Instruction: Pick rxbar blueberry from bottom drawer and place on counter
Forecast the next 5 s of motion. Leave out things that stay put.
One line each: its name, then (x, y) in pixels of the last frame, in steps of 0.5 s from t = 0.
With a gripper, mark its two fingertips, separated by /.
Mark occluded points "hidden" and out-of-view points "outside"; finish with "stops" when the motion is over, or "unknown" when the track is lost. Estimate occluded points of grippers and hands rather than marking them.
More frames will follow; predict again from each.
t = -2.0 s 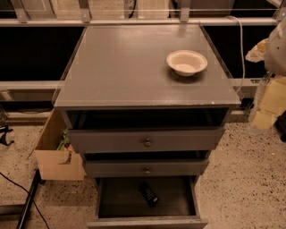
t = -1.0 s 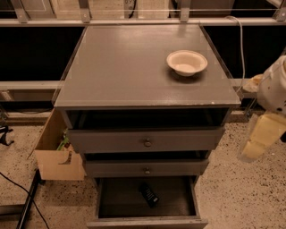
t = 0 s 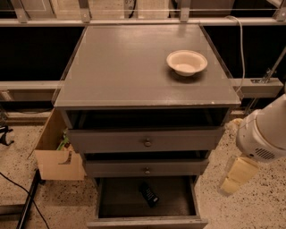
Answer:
robot gripper: (222, 193)/(227, 125) (216, 200)/(225, 135) (201, 214)/(217, 155) (190, 216)/(209, 160) (187, 214)/(206, 160) (182, 215)/(200, 163) (170, 217)/(189, 171) (169, 219)/(188, 175) (168, 221)/(186, 179) (163, 219)/(181, 181) (158, 221)/(174, 186)

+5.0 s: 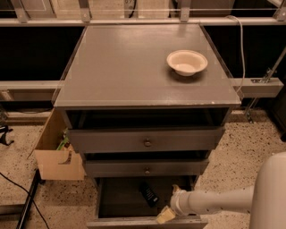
robot gripper: (158, 221)/(174, 186) (158, 221)/(175, 187) (156, 221)/(173, 188) (151, 222)/(168, 190) (148, 222)/(166, 190) (148, 222)/(167, 190) (145, 219)/(164, 189) (141, 217)/(162, 187) (139, 214)/(161, 185) (138, 211)/(159, 183) (138, 209)/(160, 183)

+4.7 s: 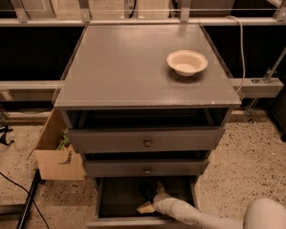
robot gripper: (137, 210)/(159, 183) (139, 209)/(160, 183) (139, 208)/(161, 183) (138, 207)/(160, 183) (138, 207)/(161, 183) (138, 207)/(161, 183) (139, 206)/(161, 184) (139, 206)/(160, 185) (139, 204)/(158, 187) (141, 201)/(154, 189) (143, 199)/(151, 191)

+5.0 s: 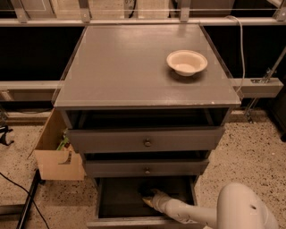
dark blue rxbar blueberry: (148, 195) (150, 191) (151, 187) (152, 184) (152, 184) (154, 184) (155, 186) (157, 188) (163, 194) stops
robot gripper: (143, 199)/(151, 191) (144, 195)/(152, 186) (145, 191)/(152, 181) (146, 188)/(153, 178) (147, 187)/(153, 178) (147, 187)/(154, 178) (149, 189)/(155, 179) (151, 192)/(157, 182) (158, 199)/(162, 187) stops

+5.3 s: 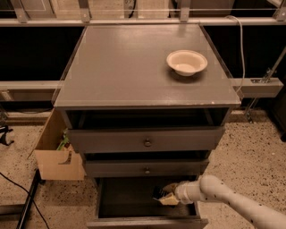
dark blue rxbar blueberry: (165, 195) (167, 192) (167, 181) (168, 180) (171, 178) (172, 159) (172, 134) (173, 132) (176, 127) (179, 106) (174, 92)
robot gripper: (159, 200)/(164, 189) (161, 196)/(165, 184) (161, 186)/(164, 172) (162, 185)/(164, 172) (164, 184)/(166, 170) (166, 165)/(168, 150) (166, 140)/(167, 123) (167, 138)/(168, 121) (168, 133)/(169, 115) (172, 113)/(173, 96) (167, 99)/(168, 83)

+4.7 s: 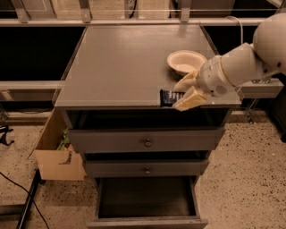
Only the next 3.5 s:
dark blue rxbar blueberry: (181, 99) (171, 89) (161, 79) (162, 84) stops
robot gripper: (173, 106)/(174, 89) (164, 95)/(166, 80) (155, 84)/(157, 70) (155, 88)/(157, 76) (155, 89)/(157, 77) (155, 91)/(158, 75) (157, 96)/(160, 68) (158, 100)/(162, 63)

